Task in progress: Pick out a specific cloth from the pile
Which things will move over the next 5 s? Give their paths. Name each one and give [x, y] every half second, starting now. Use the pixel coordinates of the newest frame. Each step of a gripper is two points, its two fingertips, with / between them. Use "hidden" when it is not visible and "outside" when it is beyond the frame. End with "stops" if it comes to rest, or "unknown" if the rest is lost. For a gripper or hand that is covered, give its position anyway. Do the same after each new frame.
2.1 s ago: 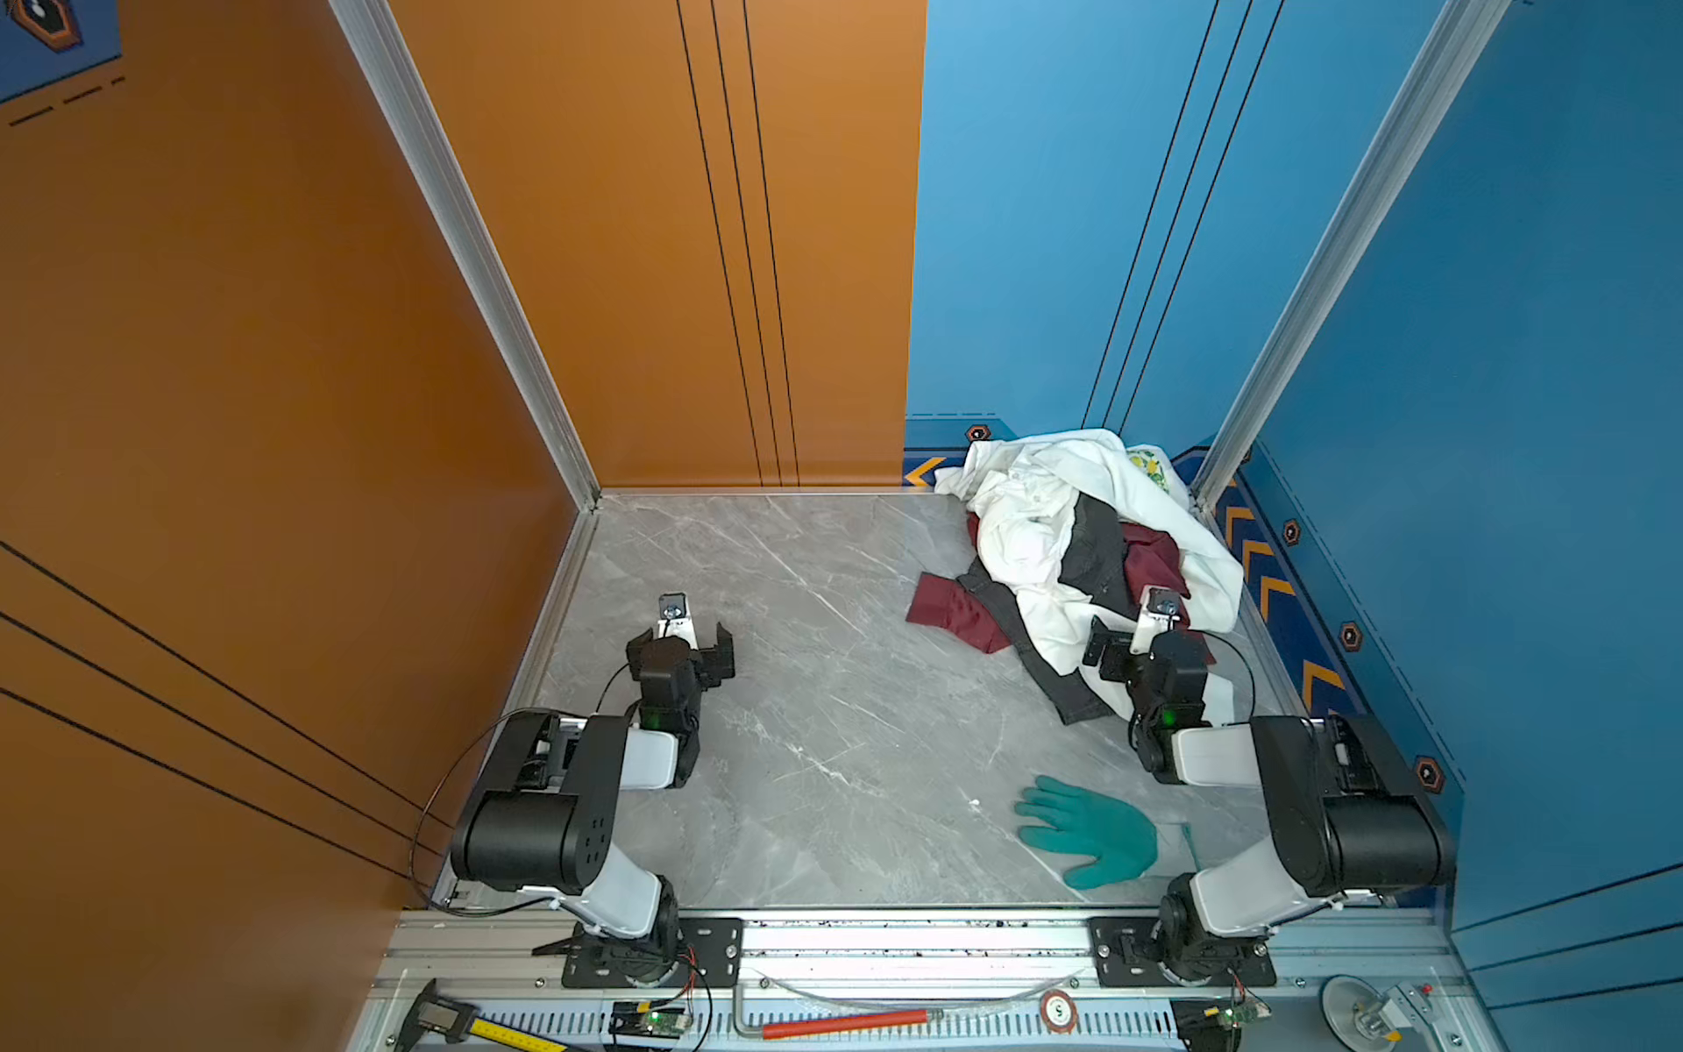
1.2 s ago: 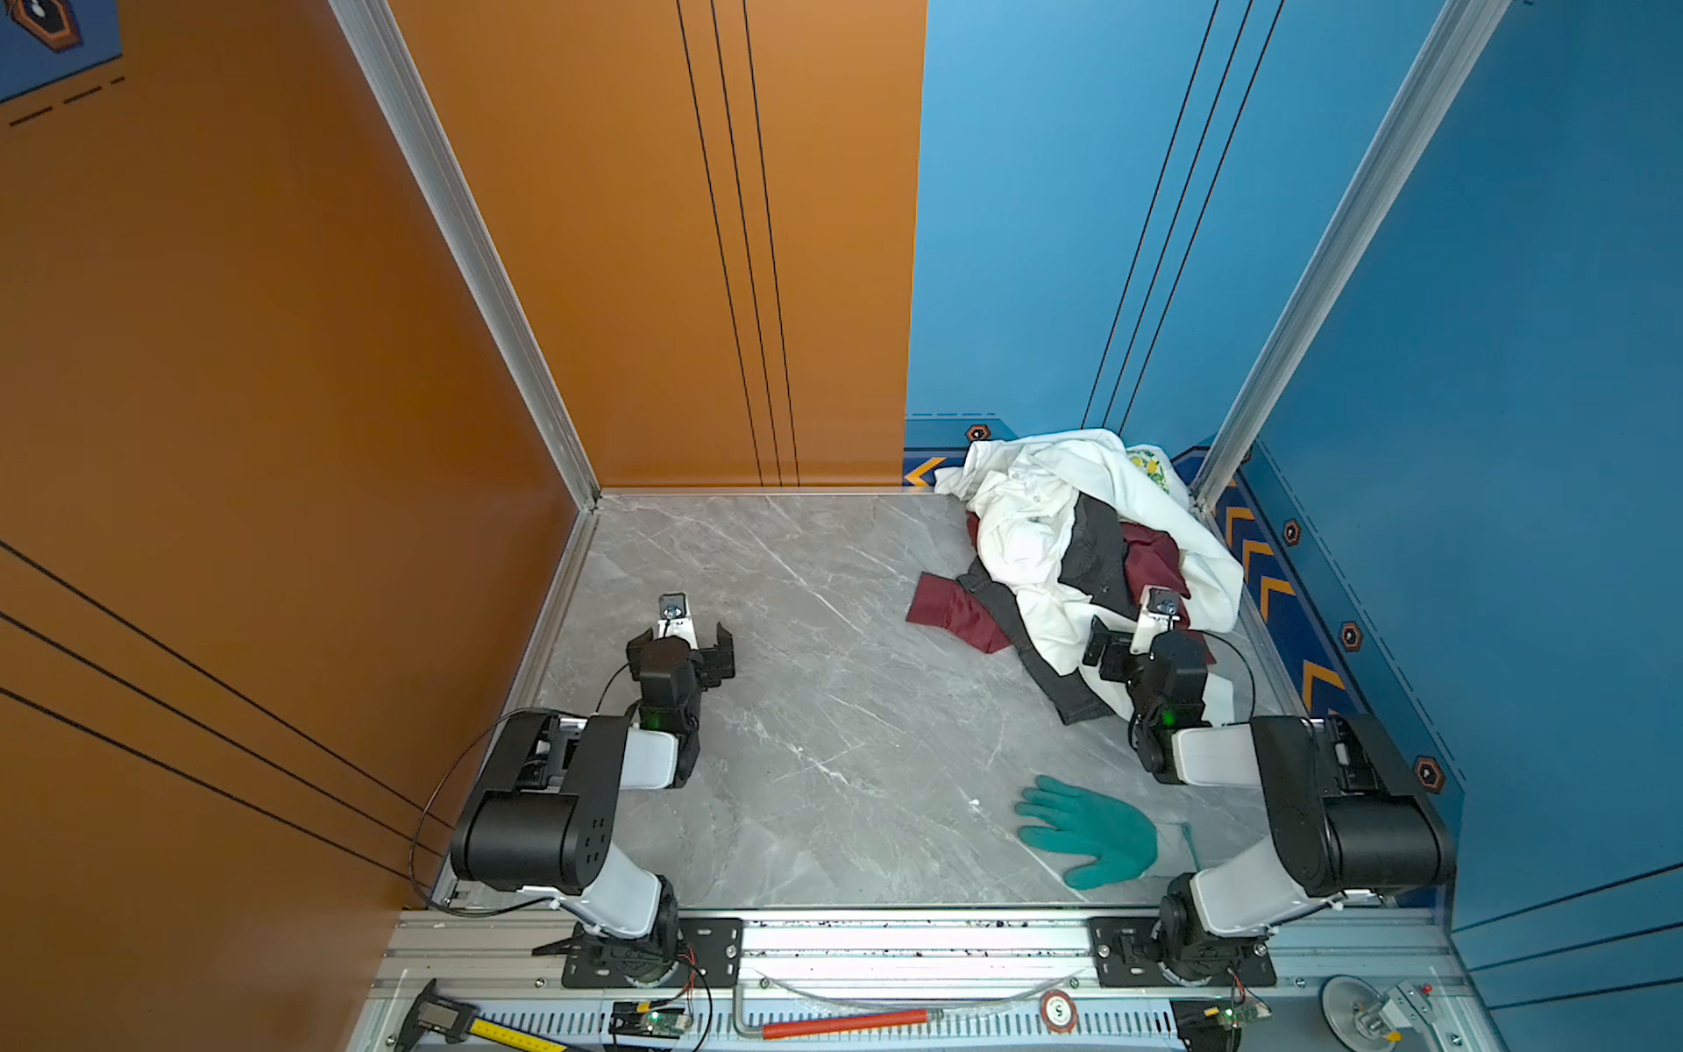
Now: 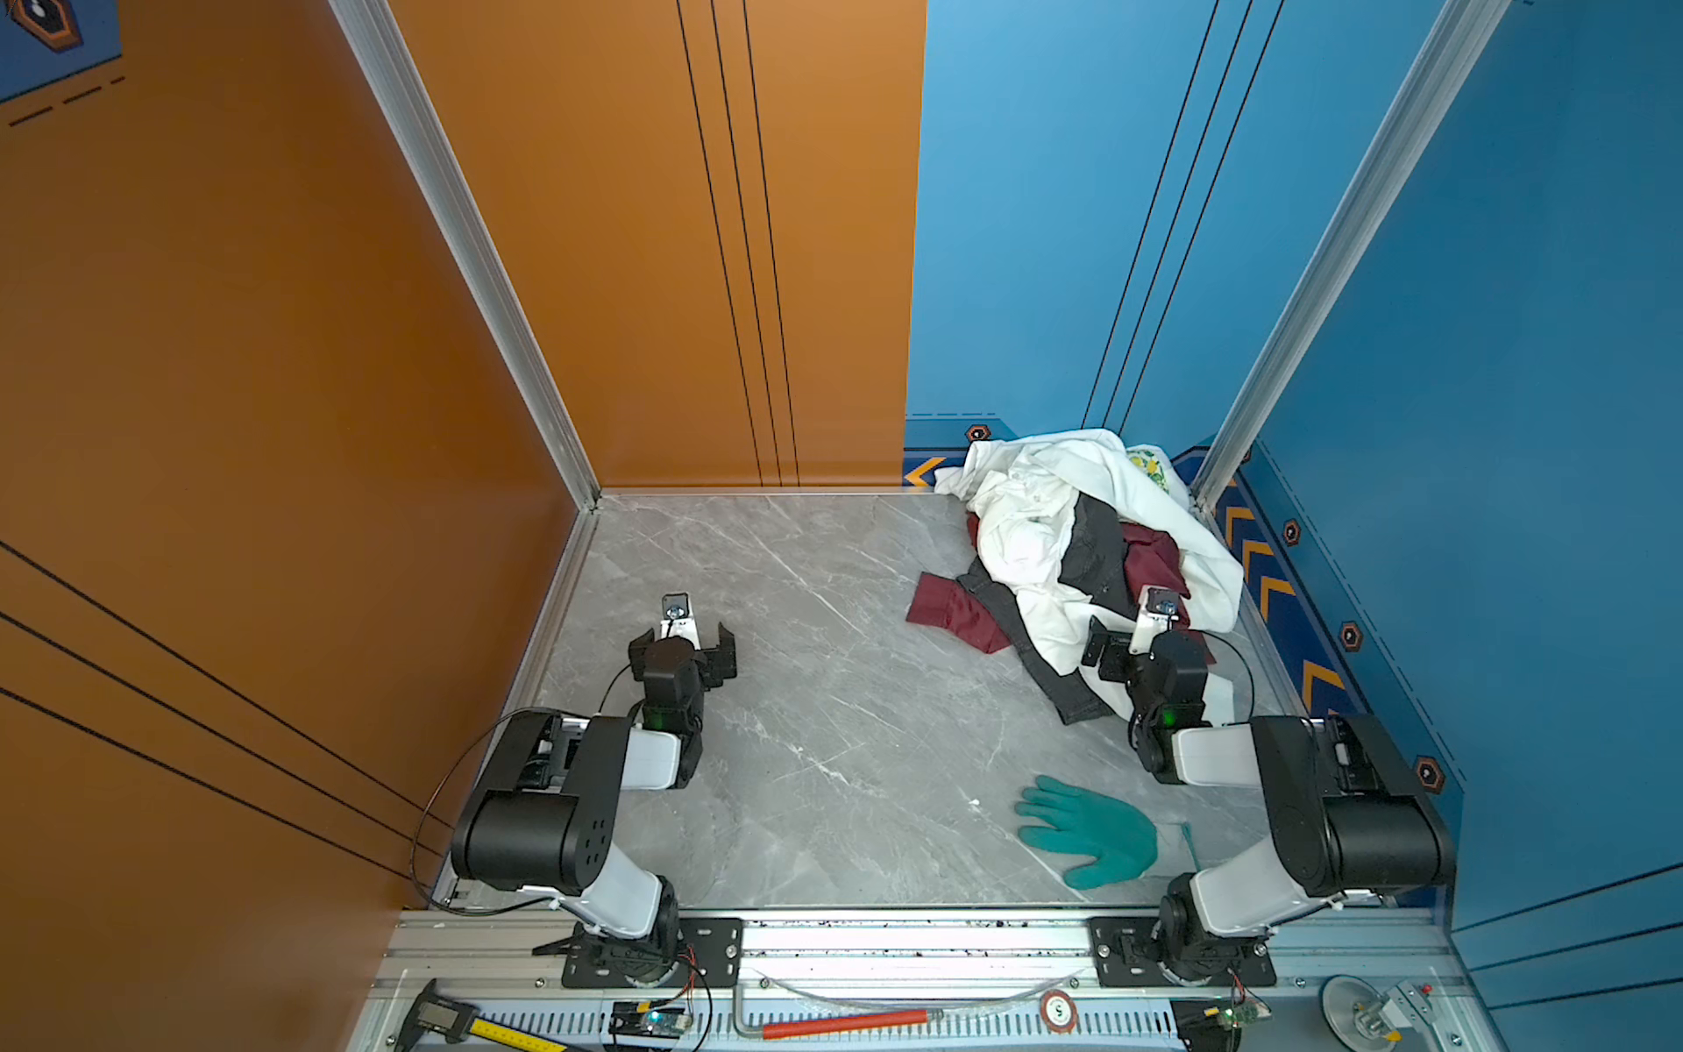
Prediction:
maroon shirt: [1091, 579] [1091, 579] [1091, 579] [1091, 579] [1091, 579] [1091, 579] [1091, 579] [1099, 579] [1134, 541] [1175, 481] [1182, 459]
robot's left gripper: [655, 632]/[719, 628] [652, 634]/[716, 630] [657, 592]/[724, 584] [732, 570]/[794, 568] [809, 592]/[866, 606] [834, 608]/[891, 629] stops
robot's right gripper: [1093, 620]/[1157, 628] [1096, 619]/[1161, 626] [1130, 595]/[1200, 616] [1149, 550]/[1221, 578] [1148, 573]/[1212, 607] [1147, 568]/[1201, 602] [1136, 575]/[1157, 590] [1163, 540]/[1164, 541] [1218, 438]/[1220, 439] [1285, 327]/[1287, 328] [1260, 301]/[1262, 302]

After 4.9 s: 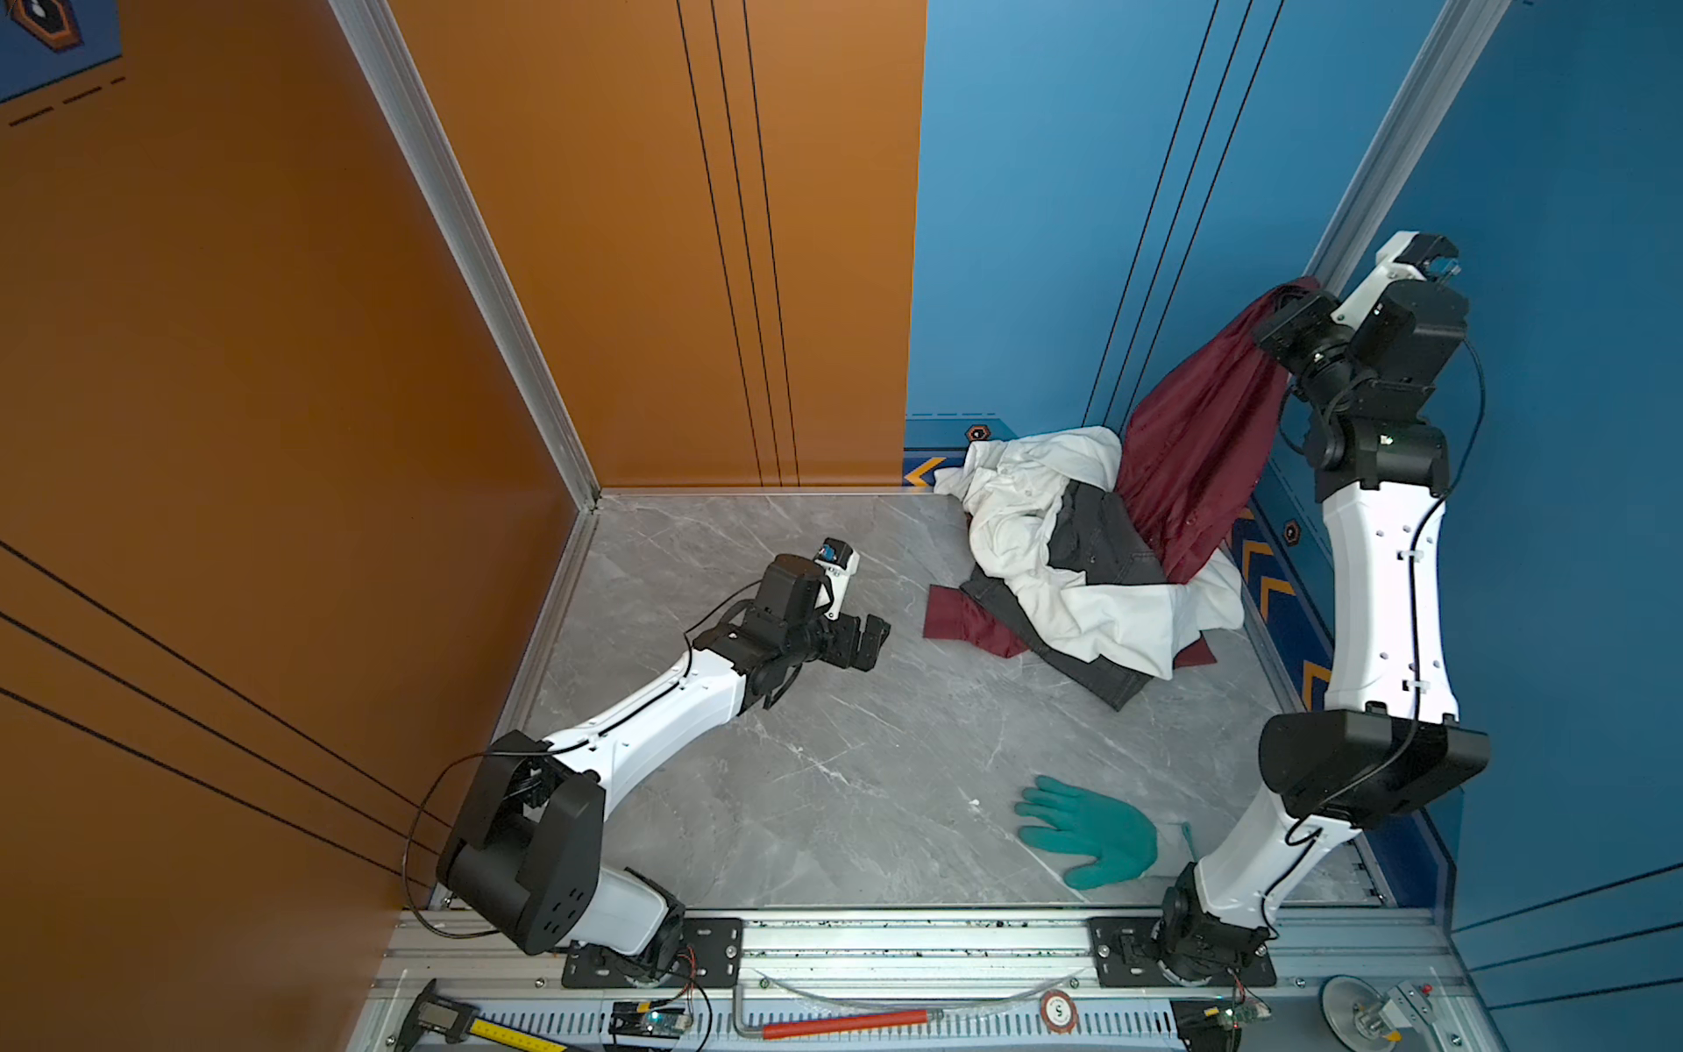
maroon shirt: [1183, 460] [1175, 452] [1172, 469] [1154, 487] [1131, 500] [1131, 513] [1131, 552] [1134, 549] [1136, 540] stops
robot's left gripper: [830, 610]/[888, 631] [961, 548]/[1019, 582] [1085, 532]/[1143, 573] [1112, 521]/[1170, 560] [1133, 514]/[1164, 529] [1135, 534]/[1136, 535] [1130, 530]/[1132, 531] [1135, 519]/[1137, 519] stops
robot's right gripper: [1283, 290]/[1285, 292] [1255, 303]/[1256, 304] [1226, 342]/[1227, 343] [1171, 380]/[1171, 382] [1122, 408]/[1123, 409] [1196, 437]/[1197, 439] [1183, 502]/[1201, 533] [1181, 537]/[1218, 582] [1146, 567]/[1203, 587] [1120, 577]/[1183, 584] [1126, 541]/[1156, 542]

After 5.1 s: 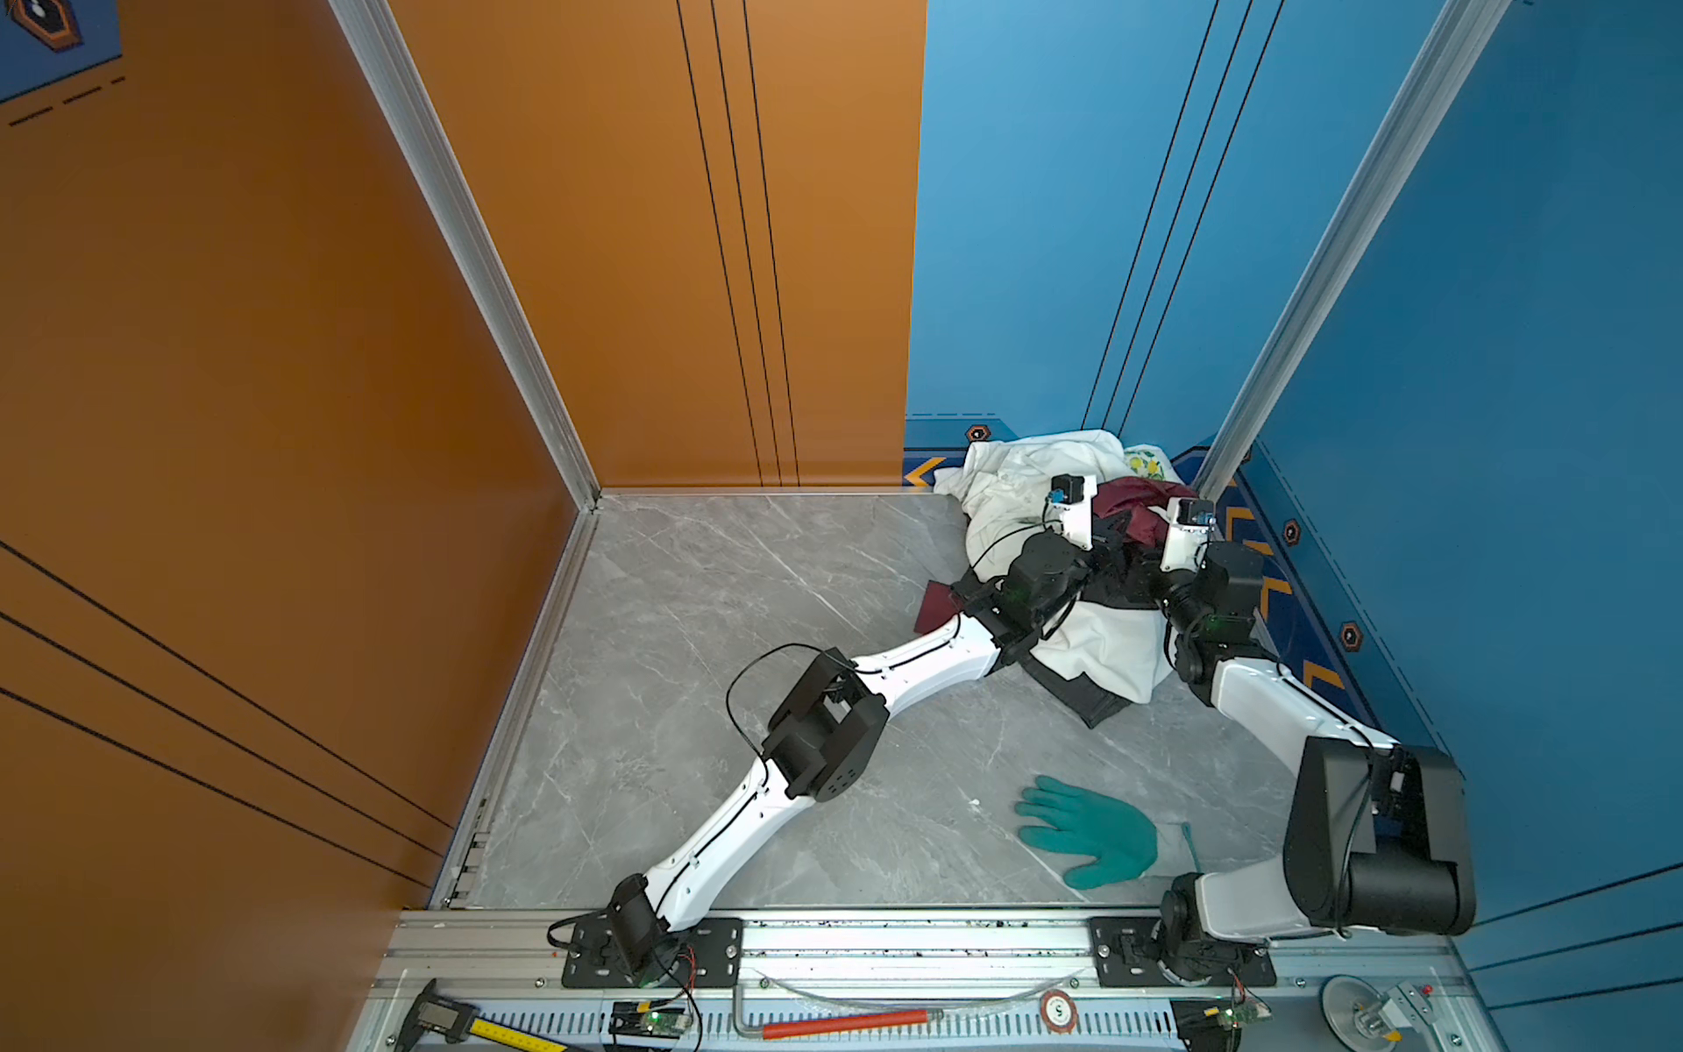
maroon shirt: [1128, 534] [1139, 523] [1156, 510] [1187, 483] [1216, 437] [1207, 408] [1064, 370] [821, 473] [768, 472] [873, 566] [872, 633]
robot's left gripper: [1127, 510]/[1128, 510] [1126, 509]/[1128, 510] [1058, 502]/[1105, 515] [984, 550]/[1034, 567] [950, 576]/[1004, 595] [904, 591]/[959, 606] [848, 597]/[904, 604] [693, 617]/[754, 598] [654, 656]/[713, 627] [687, 661]/[745, 638] [689, 639]/[749, 620]
robot's right gripper: [1126, 541]/[1152, 542] [1134, 519]/[1137, 519] [1202, 470]/[1204, 471] [1250, 419]/[1252, 420] [1313, 343]/[1315, 344] [1292, 274]/[1294, 275] [1137, 236]/[1139, 236] [807, 322]/[809, 321] [759, 343]/[761, 342] [886, 475]/[887, 475] [868, 600]/[870, 600]

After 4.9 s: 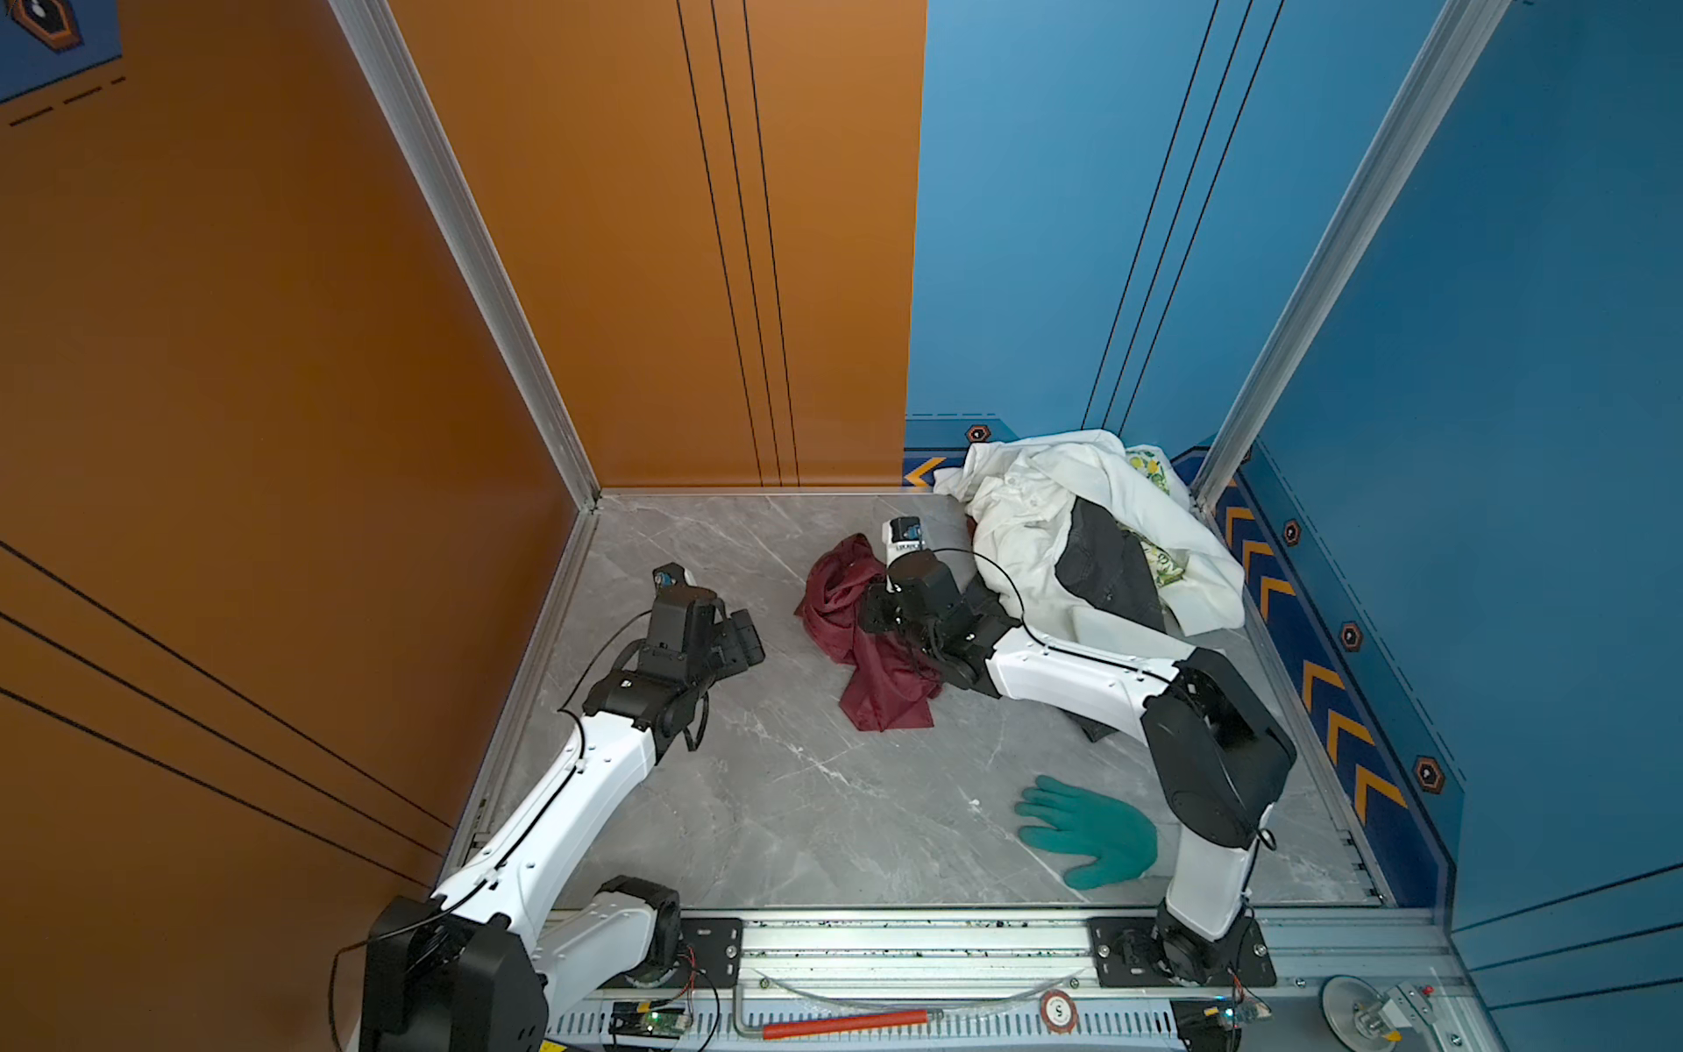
maroon shirt: [873, 631] [868, 636] [797, 655] [797, 655] [797, 655] [790, 650] [755, 622] [705, 591] [665, 584] stops
robot's left gripper: [691, 647]/[750, 627] [676, 632]/[738, 614] [664, 628]/[727, 609] [690, 616]/[753, 602] [799, 641]/[859, 645] [800, 665]/[852, 668] [759, 634]/[799, 611] [716, 601]/[734, 562] [676, 593]/[688, 552] [701, 532]/[736, 485] [692, 500]/[759, 484]
robot's right gripper: [866, 580]/[868, 580] [857, 630]/[859, 630] [765, 645]/[784, 647] [824, 540]/[861, 548] [997, 501]/[1042, 517] [1046, 535]/[1094, 551] [1019, 556]/[1069, 567] [997, 569]/[1048, 575] [987, 576]/[1039, 579] [993, 569]/[1052, 570] [1048, 552]/[1116, 555]

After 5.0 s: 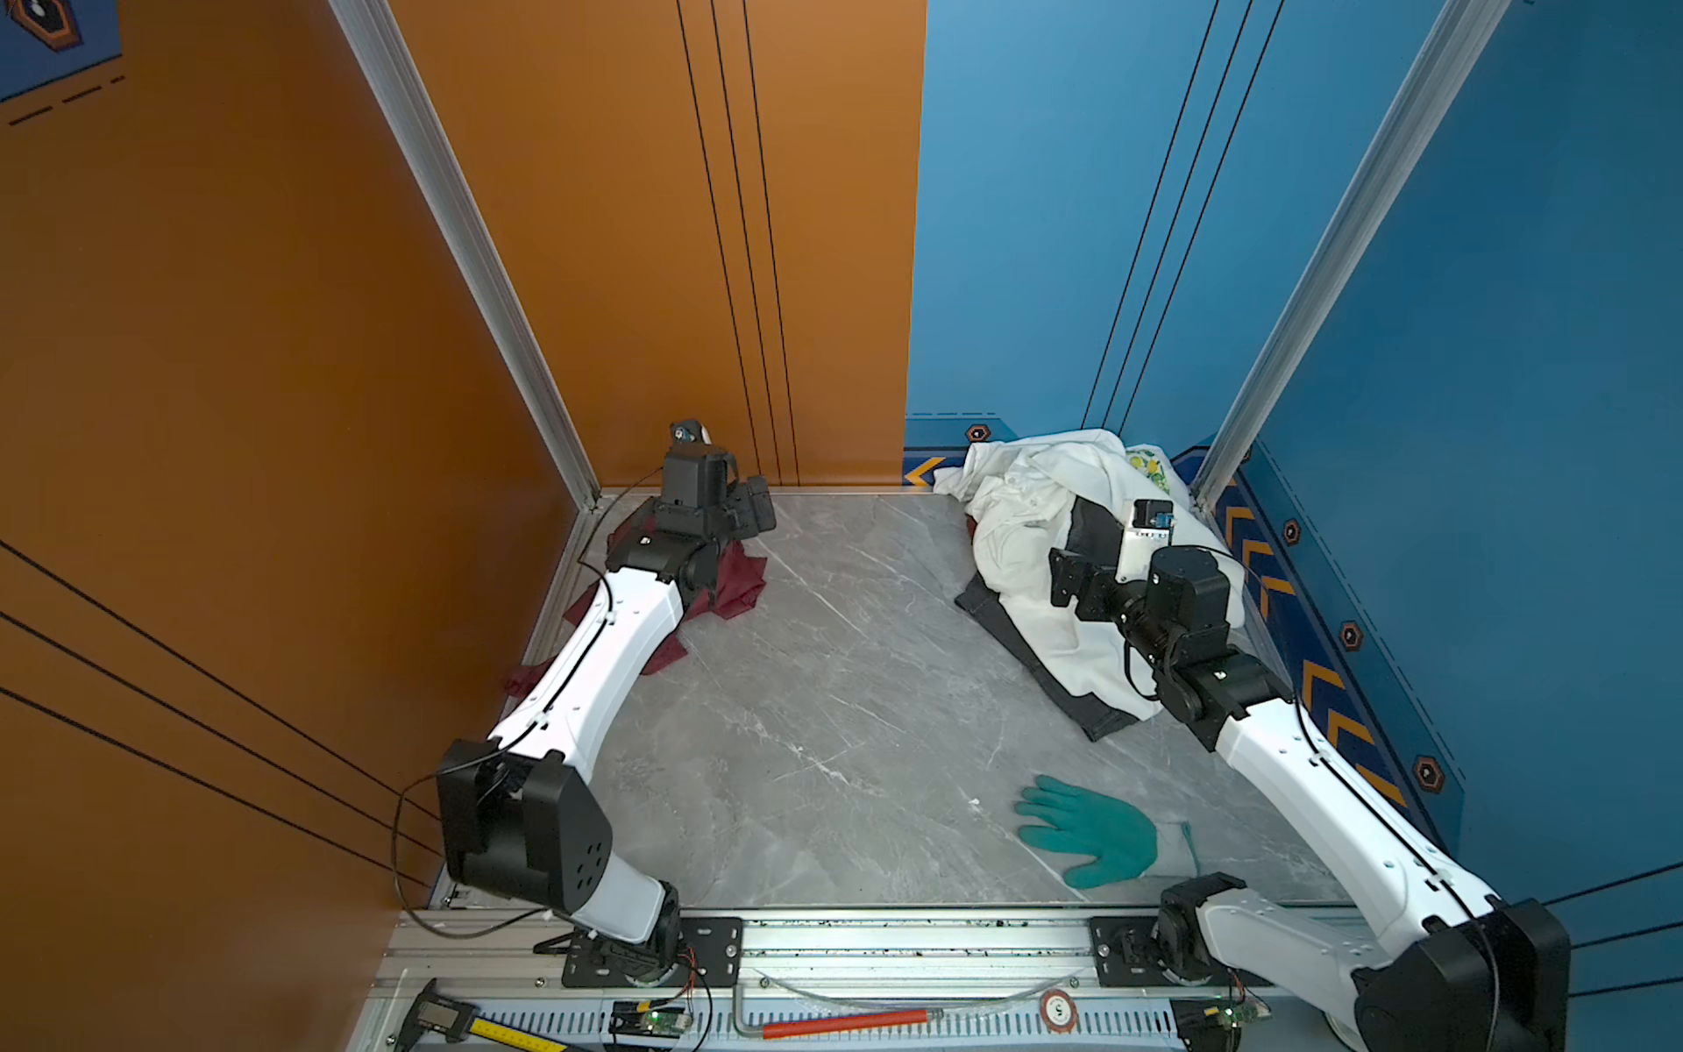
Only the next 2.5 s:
robot's left gripper: [689, 506]/[756, 492] [627, 601]/[696, 588] [650, 639]/[714, 636] stops
robot's right gripper: [1052, 553]/[1119, 557] [1084, 594]/[1155, 601] [1088, 632]/[1156, 639] stops

